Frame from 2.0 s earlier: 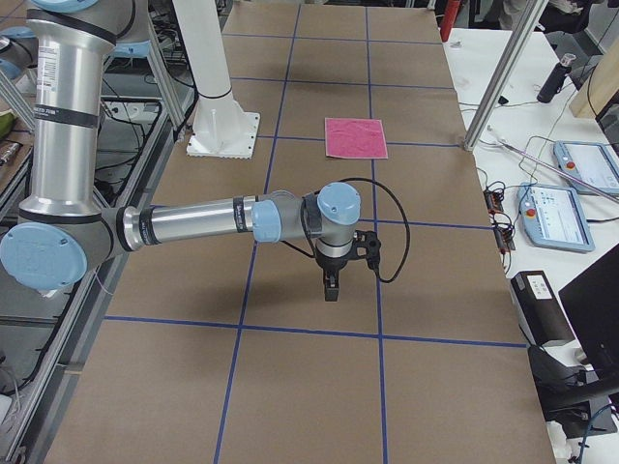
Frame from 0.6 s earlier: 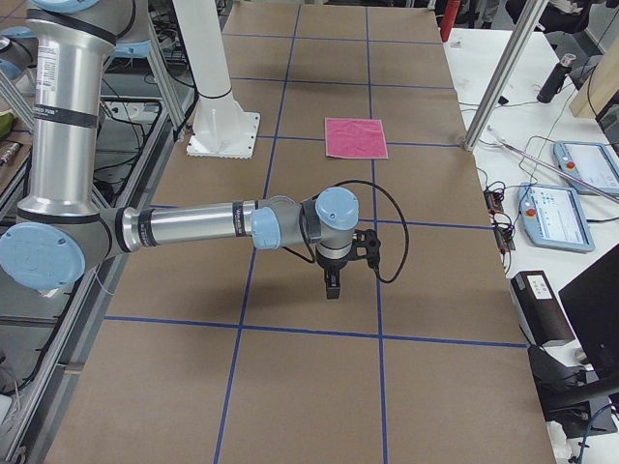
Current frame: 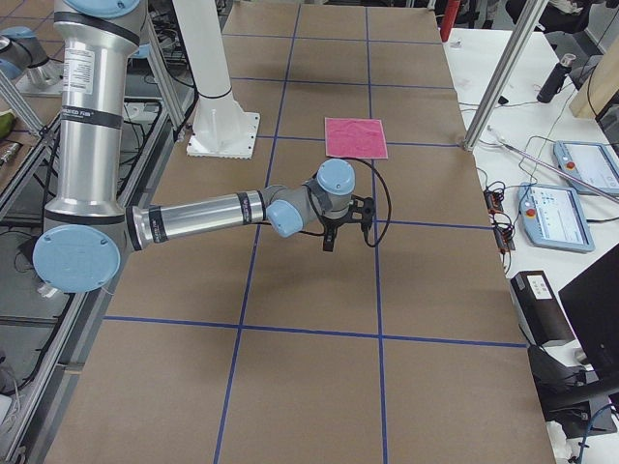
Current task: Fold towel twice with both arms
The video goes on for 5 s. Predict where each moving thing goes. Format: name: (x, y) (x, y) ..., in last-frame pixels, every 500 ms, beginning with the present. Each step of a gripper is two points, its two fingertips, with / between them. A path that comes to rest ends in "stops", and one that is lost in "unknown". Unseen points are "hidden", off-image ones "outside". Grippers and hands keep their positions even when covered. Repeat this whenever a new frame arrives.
robot's right gripper: (333, 220)/(329, 247) (340, 173)/(330, 196) (333, 144)/(322, 164) (332, 136)/(321, 152) (334, 142)/(324, 156) (334, 144)/(325, 157) (332, 147)/(325, 157) (330, 151)/(328, 154) stops

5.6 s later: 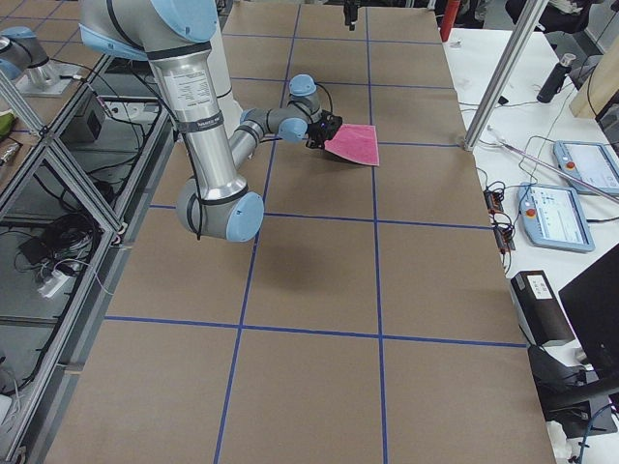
robot's left gripper: (345, 26)/(349, 31) (339, 62)/(347, 67) (327, 95)/(335, 100) (320, 112)/(326, 117) (316, 116)/(322, 121) (316, 119)/(321, 124) stops

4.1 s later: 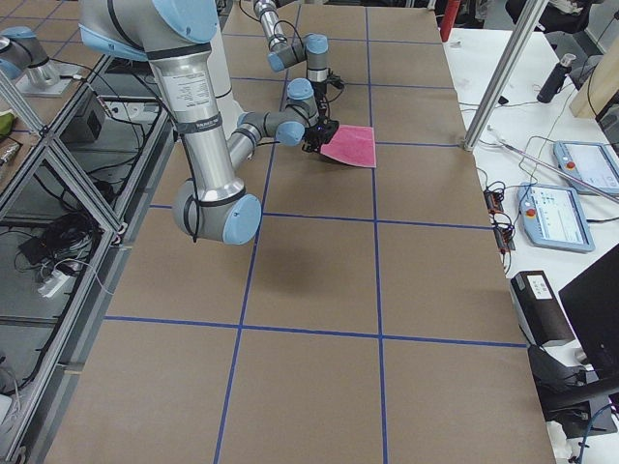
robot's left gripper: (315, 124)/(317, 125) (317, 124)/(317, 124) (317, 120)/(317, 120) (314, 113)/(314, 113) (331, 113)/(331, 113) (351, 116)/(351, 116) (356, 118)/(356, 118) (360, 120)/(360, 120) (360, 120)/(361, 121) (357, 117)/(366, 121) (360, 112)/(370, 115)
robot's right gripper: (318, 151)/(318, 151) (318, 151)/(318, 151) (317, 150)/(317, 151) (314, 147)/(314, 147) (328, 149)/(328, 149) (349, 154)/(349, 154) (355, 156)/(355, 157) (356, 158)/(356, 158) (359, 156)/(355, 160) (362, 148)/(353, 158) (353, 151)/(342, 160)

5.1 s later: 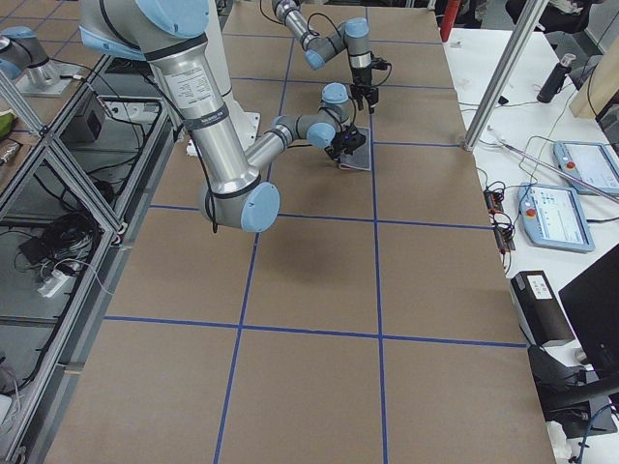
pink and grey towel: (354, 147) (354, 147) (354, 147) (353, 147) (348, 148) (341, 148) (327, 146) (314, 143) stops
robot's left gripper: (360, 111)/(370, 114) (360, 109)/(370, 112) (359, 109)/(370, 112) (359, 109)/(370, 112) (359, 109)/(370, 112) (359, 109)/(369, 112) (357, 108)/(368, 111) (355, 109)/(365, 112) (340, 111)/(349, 115) (327, 121)/(333, 125) (324, 124)/(329, 127)
robot's right gripper: (350, 154)/(339, 161) (348, 157)/(336, 163) (347, 158)/(335, 164) (342, 161)/(339, 163) (339, 158)/(339, 158) (321, 149)/(321, 149) (300, 141)/(300, 141) (291, 132)/(289, 134) (310, 122)/(296, 131) (336, 128)/(317, 141) (336, 130)/(317, 142)

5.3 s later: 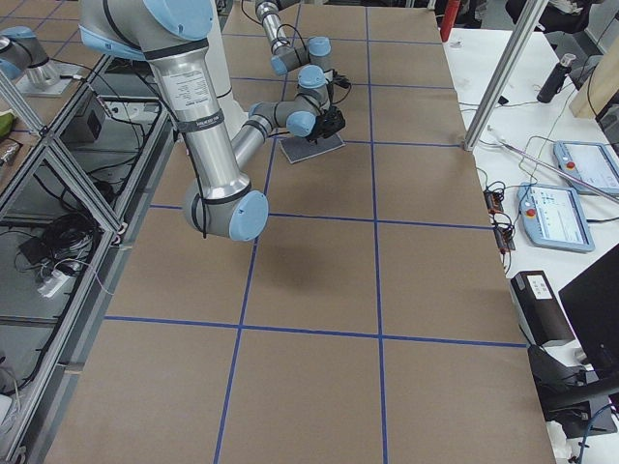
pink and grey towel: (311, 144) (311, 144) (320, 143) (330, 141) (340, 139) stops
robot's left gripper: (324, 125)/(328, 128) (324, 126)/(328, 129) (327, 128)/(327, 128) (344, 127)/(344, 127) (365, 129)/(365, 130) (358, 119)/(365, 121) (344, 117)/(351, 119) (331, 125)/(336, 126) (320, 127)/(324, 129) (317, 127)/(320, 129) (317, 128)/(319, 130)
robot's right gripper: (336, 130)/(317, 142) (335, 131)/(316, 143) (334, 131)/(315, 143) (334, 131)/(315, 143) (334, 130)/(316, 142) (335, 130)/(316, 142) (337, 130)/(318, 142) (337, 130)/(318, 143) (342, 132)/(322, 144) (353, 138)/(334, 151) (356, 146)/(336, 159)

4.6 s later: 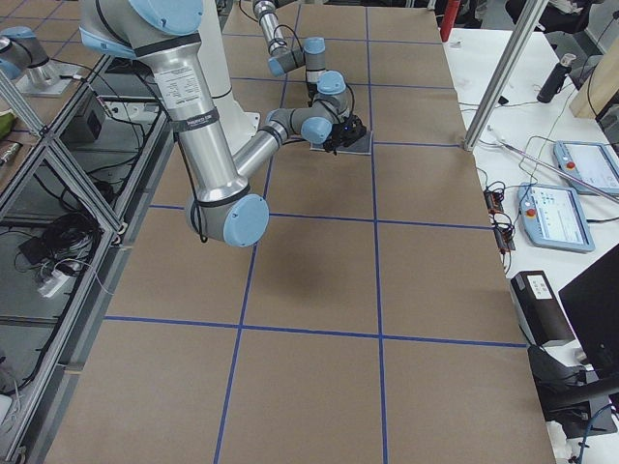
pink and grey towel: (341, 140) (341, 140) (343, 140) (350, 139) (356, 138) (366, 140) (372, 141) stops
robot's left gripper: (316, 127)/(320, 129) (317, 129)/(319, 129) (317, 128)/(317, 128) (326, 125)/(326, 125) (351, 123)/(351, 124) (373, 126)/(373, 127) (387, 128)/(395, 128) (392, 116)/(409, 116) (382, 95)/(398, 95) (377, 79)/(394, 78) (379, 75)/(395, 74)
robot's right gripper: (354, 140)/(335, 153) (355, 147)/(336, 160) (355, 150)/(336, 163) (355, 150)/(336, 163) (356, 151)/(337, 164) (356, 153)/(337, 167) (356, 155)/(337, 168) (357, 152)/(339, 165) (367, 139)/(350, 153) (374, 132)/(363, 149) (375, 127)/(374, 143)

